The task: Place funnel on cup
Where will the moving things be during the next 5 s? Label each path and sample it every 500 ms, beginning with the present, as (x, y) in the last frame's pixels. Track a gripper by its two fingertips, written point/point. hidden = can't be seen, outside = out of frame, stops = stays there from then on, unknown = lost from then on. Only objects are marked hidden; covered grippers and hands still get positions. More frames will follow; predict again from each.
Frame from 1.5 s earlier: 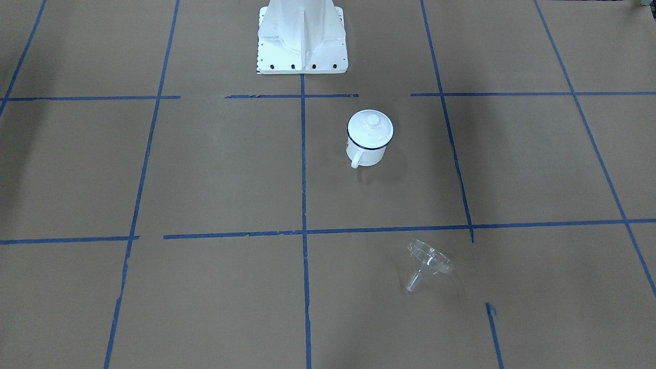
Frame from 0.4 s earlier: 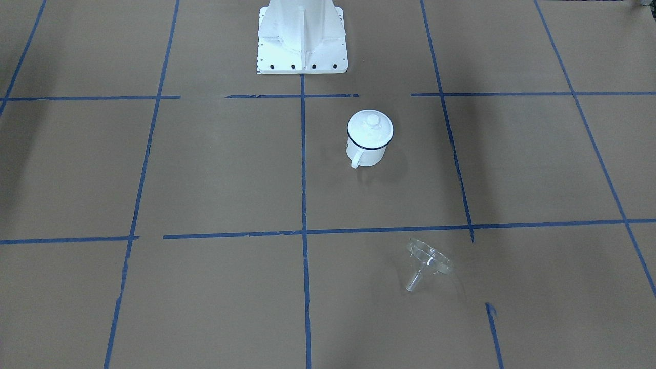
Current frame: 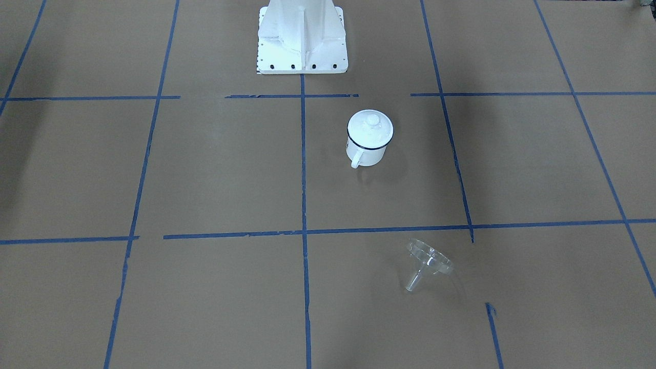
white round lid: (370, 127) (370, 127) (370, 127) (370, 127) (370, 127) (370, 127) (370, 127) (370, 127) (377, 124) (400, 116) (420, 116)
robot's left gripper: outside (650, 134)/(622, 144) (505, 129)/(478, 146) (413, 106)/(388, 128) (388, 103)/(364, 125) (385, 106)/(362, 127) (383, 110)/(363, 128) (378, 118)/(365, 129) (376, 117)/(367, 125) (399, 102)/(390, 109) (427, 103)/(418, 110)

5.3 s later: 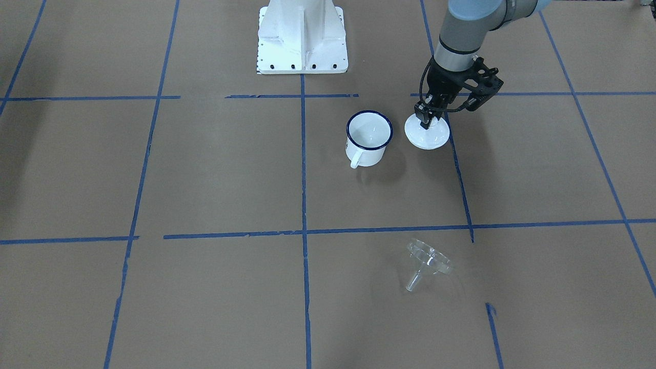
white round lid: (426, 131) (437, 142) (434, 142) (429, 140) stops
robot's left gripper: (433, 120)/(424, 127) (444, 136)/(436, 143) (441, 137)/(433, 143) (433, 129)/(424, 136) (447, 124)/(426, 142) (464, 166)/(452, 182) (450, 224)/(447, 239) (441, 247)/(441, 263) (438, 259)/(439, 276) (437, 264)/(437, 277) (433, 266)/(433, 274)

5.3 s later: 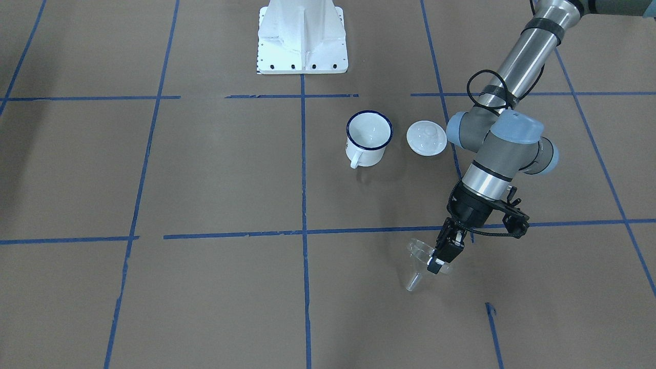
clear funnel: (427, 261) (418, 221) (408, 182) (397, 151) (386, 119) (379, 109) (376, 115) (372, 121) stops
robot's left gripper: (431, 269)/(431, 271) (422, 249)/(422, 250) (406, 187)/(405, 188) (382, 120)/(381, 122) (376, 115)/(375, 116) (371, 129)/(370, 130) (363, 130)/(362, 131) (359, 139)/(358, 140) (359, 141)/(358, 142) stops

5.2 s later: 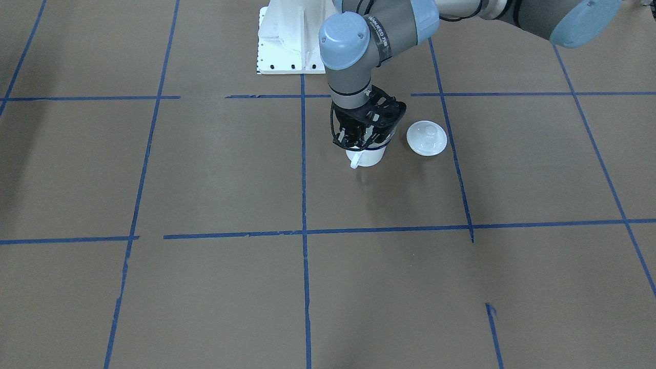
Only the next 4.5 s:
robot's left gripper: (360, 143)/(356, 147) (373, 132)/(352, 154) (456, 140)/(424, 161) (654, 160)/(608, 172) outside outside outside outside outside outside

